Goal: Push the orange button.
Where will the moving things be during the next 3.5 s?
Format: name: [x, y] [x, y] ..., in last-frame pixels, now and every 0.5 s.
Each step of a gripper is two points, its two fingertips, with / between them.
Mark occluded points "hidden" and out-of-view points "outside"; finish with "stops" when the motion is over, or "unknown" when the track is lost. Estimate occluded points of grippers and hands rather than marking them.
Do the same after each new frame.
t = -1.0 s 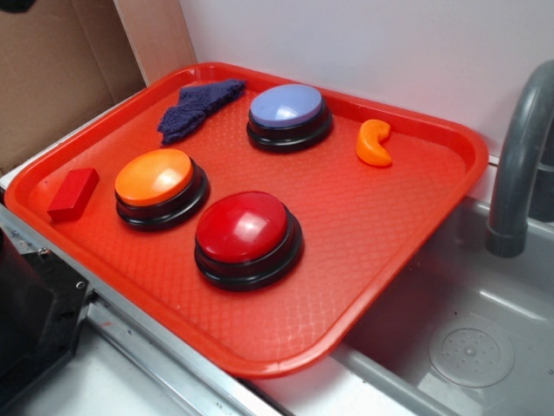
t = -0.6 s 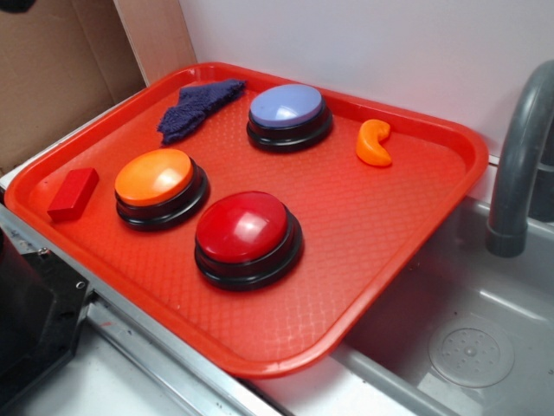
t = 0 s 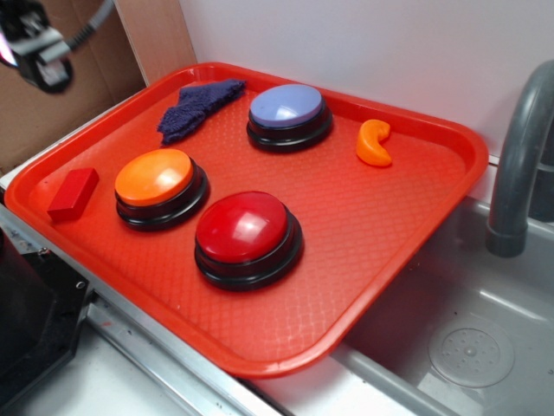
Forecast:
robot's right gripper: [28, 71]/[62, 91] [116, 139]/[146, 167] [140, 158]/[169, 192] [140, 159]/[167, 194] [129, 146]/[158, 177] [119, 126]/[150, 155] [100, 117]/[133, 147] [94, 110]/[127, 136]

